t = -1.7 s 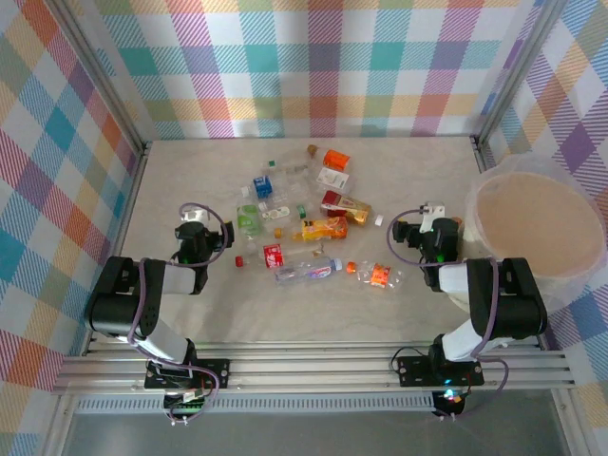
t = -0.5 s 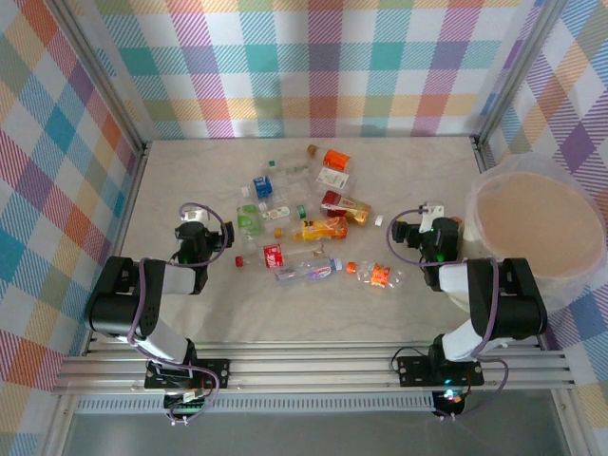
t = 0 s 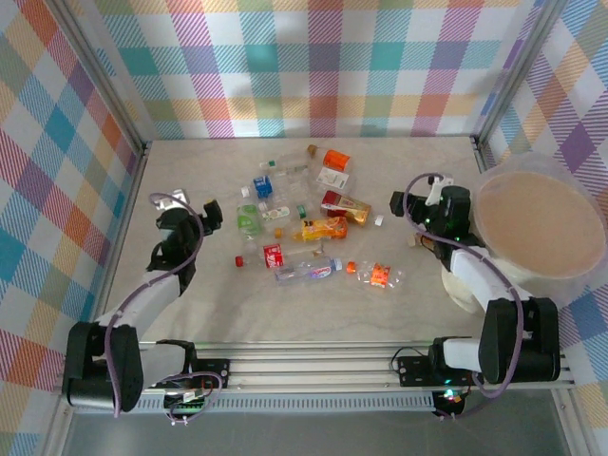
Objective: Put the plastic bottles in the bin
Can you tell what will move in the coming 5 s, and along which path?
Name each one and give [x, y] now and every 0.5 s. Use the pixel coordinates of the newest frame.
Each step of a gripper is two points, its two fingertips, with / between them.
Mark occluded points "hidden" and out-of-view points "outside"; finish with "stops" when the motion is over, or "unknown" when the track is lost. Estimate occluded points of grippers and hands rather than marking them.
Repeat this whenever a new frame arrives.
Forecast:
brown-labelled bottle: [438, 232] hidden hidden hidden hidden [427, 157] [502, 162] [551, 188] [525, 188] [508, 182] hidden
cream bin with plastic liner: [526, 234] [528, 235] [530, 236] [531, 237] [531, 237] [531, 237] [531, 237] [531, 237] [526, 235] [519, 228] [513, 225]
robot's left gripper: [175, 213]/[208, 203] [177, 231]/[203, 210] [186, 240]/[211, 220] [186, 241]/[212, 221] [201, 236]/[226, 218] [241, 202]/[267, 193] [243, 202]/[269, 192] [248, 194]/[274, 184] [250, 195]/[276, 185] [245, 201]/[273, 191] [236, 204]/[265, 192]
robot's right gripper: [398, 194]/[428, 199] [410, 221]/[433, 245] [412, 226]/[428, 251] [416, 238]/[425, 247] [400, 219]/[410, 224] [411, 182]/[423, 184] [478, 188]/[494, 192] [516, 213]/[529, 222] [490, 213]/[501, 221] [475, 197]/[484, 205] [472, 192]/[491, 208]

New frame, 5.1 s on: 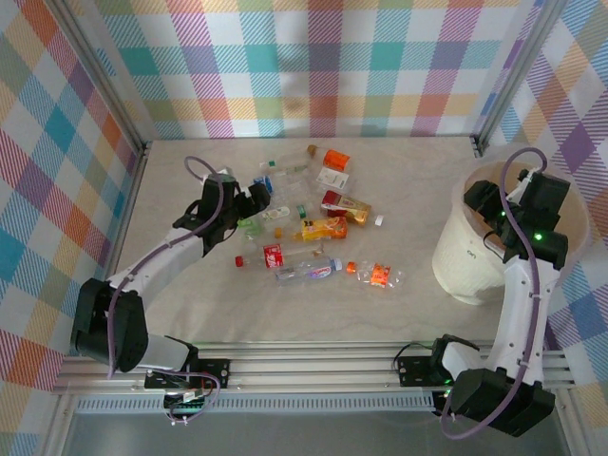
green-labelled bottle: [249, 221] [249, 221] [249, 221] [249, 221] [251, 220] [259, 212] [268, 203] [283, 199] [308, 200] [332, 201] [344, 195]
robot's left gripper: [233, 205]/[262, 193] [223, 242]/[246, 218] [224, 249]/[247, 225] [232, 235]/[262, 229] [230, 240]/[255, 235] [237, 234]/[254, 232] [231, 222]/[249, 221] [289, 210]/[306, 218] [319, 205]/[335, 218] [324, 207]/[338, 221] [325, 207]/[341, 222]
robot's right gripper: [475, 191]/[496, 209] [440, 178]/[473, 193] [358, 201]/[387, 192] [357, 201]/[388, 193] [358, 201]/[390, 193] [358, 202]/[389, 194] [357, 200]/[387, 196] [341, 188]/[364, 187] [329, 193]/[346, 195] stops

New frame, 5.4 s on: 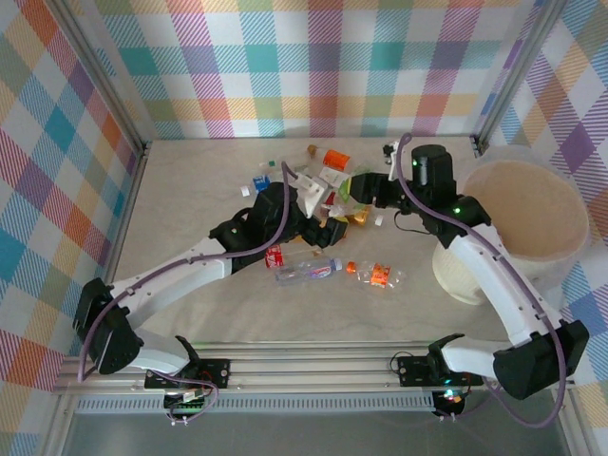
green-labelled bottle: [351, 188] hidden hidden [503, 220] [499, 220] [493, 219] hidden hidden hidden hidden hidden
robot's left gripper: [317, 200]/[344, 220] [296, 191]/[329, 207] [295, 191]/[330, 204] [280, 184]/[317, 188] [251, 200]/[288, 194] [240, 211]/[276, 201] [238, 213]/[274, 201] [239, 215]/[273, 201] [237, 224]/[270, 208] [235, 236]/[266, 218] [236, 235]/[266, 217]
robot's right gripper: [349, 184]/[364, 184] [401, 150]/[425, 145] [478, 136]/[507, 134] [502, 182]/[529, 185] [491, 208]/[514, 214] [481, 204]/[510, 212] [481, 196]/[521, 208] [429, 170]/[475, 170] [351, 236]/[383, 222] [361, 279]/[392, 268] [360, 284]/[389, 278]

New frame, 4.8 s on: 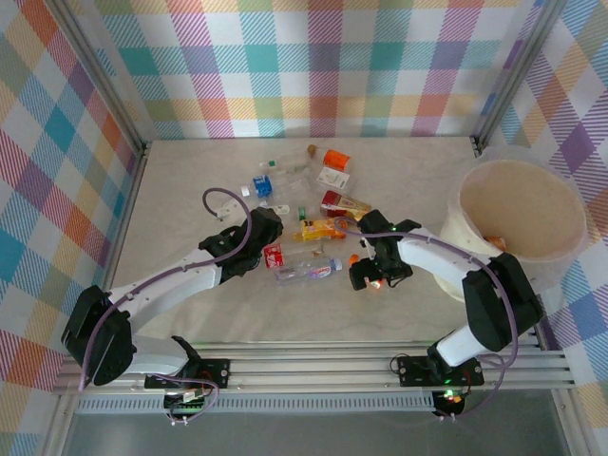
clear bottle with orange cap and label: [373, 274] [368, 273] [366, 271] [369, 253] [370, 224] [398, 186] [455, 179] [518, 180] [556, 202] hidden hidden
robot's left gripper: [236, 235]/[266, 217] [245, 230]/[275, 213] [270, 222]/[300, 212] [293, 220]/[322, 216] [306, 215]/[333, 214] [311, 209]/[337, 209] [313, 206]/[339, 205] [315, 208]/[341, 204] [317, 211]/[343, 205] [316, 212]/[342, 205] [306, 219]/[334, 212]
robot's right gripper: [360, 284]/[392, 275] [360, 282]/[384, 278] [358, 277]/[380, 275] [363, 265]/[380, 264] [357, 233]/[374, 233] [381, 188]/[402, 184] [446, 165]/[472, 164] [509, 176]/[534, 182] [552, 209]/[573, 223] [552, 210]/[579, 232] [540, 199]/[572, 225]

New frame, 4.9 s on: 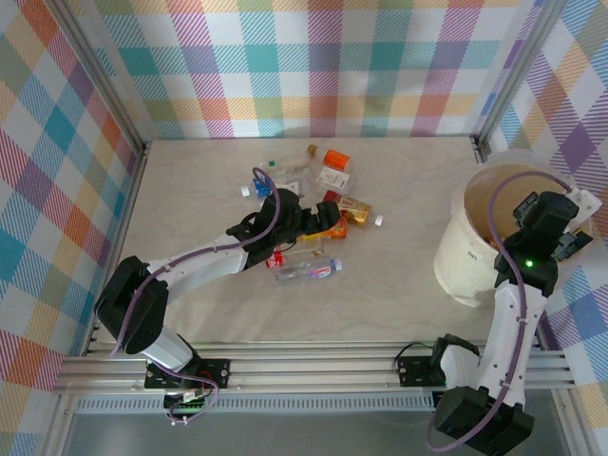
clear bottle with purple label: [308, 271] [308, 271] [308, 271] [308, 271] [307, 272] [306, 272] [307, 275] [321, 257] [330, 238] [337, 219] [344, 200]
robot's left gripper: [309, 217]/[336, 210] [299, 225]/[329, 219] [290, 239]/[320, 237] [288, 255]/[318, 261] [295, 269]/[324, 282] [285, 272]/[312, 291] [281, 286]/[299, 300] [299, 277]/[313, 285] [332, 237]/[345, 240] [349, 227]/[358, 229] [352, 226]/[361, 229]
robot's right gripper: [545, 203]/[577, 229] [512, 182]/[550, 206] [426, 173]/[462, 174] [368, 187]/[394, 174] [359, 201]/[385, 191] [360, 200]/[386, 190] [360, 199]/[387, 190] [361, 195]/[389, 187] [345, 197]/[365, 192] [336, 194]/[351, 194] [341, 190]/[347, 189]

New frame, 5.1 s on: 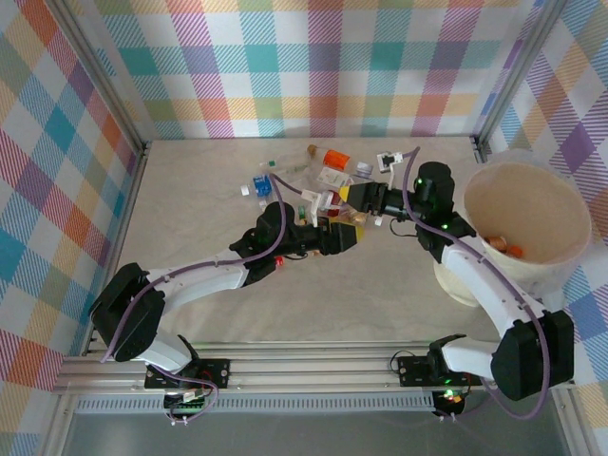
clear bottle with purple label: [346, 197] [371, 184] [430, 161] [486, 157] hidden hidden hidden hidden hidden [502, 255] [502, 255]
robot's left gripper: [352, 226]/[362, 230] [345, 225]/[363, 229] [318, 221]/[345, 218] [310, 223]/[338, 218] [309, 225]/[338, 219] [306, 227]/[335, 221] [304, 230]/[332, 222] [297, 232]/[325, 222] [281, 232]/[310, 220] [259, 241]/[290, 226] [252, 247]/[282, 231]
robot's right gripper: [342, 190]/[348, 189] [356, 178]/[367, 178] [415, 139]/[436, 134] [498, 138]/[524, 140] [525, 182]/[548, 188] [530, 202]/[561, 216] [516, 194]/[559, 214] [458, 176]/[503, 186] [361, 182]/[397, 165] [332, 199]/[360, 182] [329, 207]/[354, 193]

